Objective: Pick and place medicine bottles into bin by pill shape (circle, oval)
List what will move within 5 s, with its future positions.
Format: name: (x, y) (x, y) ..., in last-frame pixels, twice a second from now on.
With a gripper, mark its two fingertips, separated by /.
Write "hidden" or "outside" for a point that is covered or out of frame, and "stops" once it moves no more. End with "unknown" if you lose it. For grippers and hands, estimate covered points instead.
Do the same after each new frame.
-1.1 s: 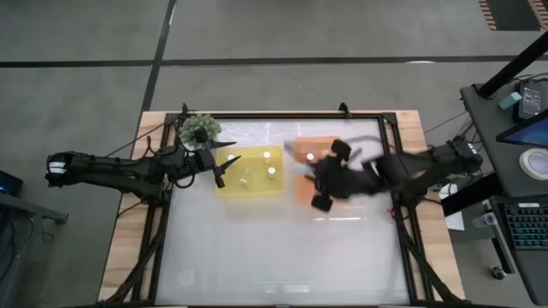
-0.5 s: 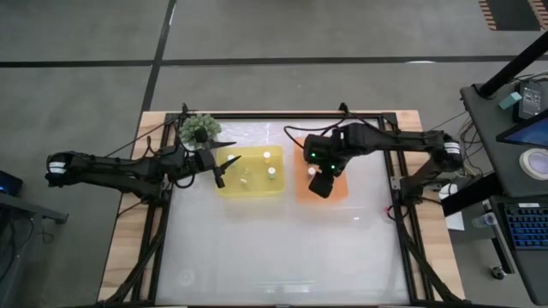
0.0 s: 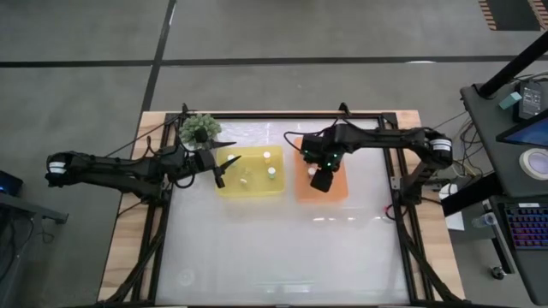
robot's left gripper: (236, 142)/(240, 154) (236, 142)/(240, 154) (236, 142)/(240, 154) (232, 172)/(232, 185) (212, 168)/(213, 180) (211, 170)/(213, 179) (216, 177)/(217, 179) (219, 179)/(219, 182) stops
robot's right gripper: (321, 179)/(323, 173) (325, 177)/(328, 171) (325, 170)/(330, 160) (323, 177)/(324, 164) (348, 184)/(348, 175) (350, 191)/(349, 187) (346, 191)/(345, 190) stops

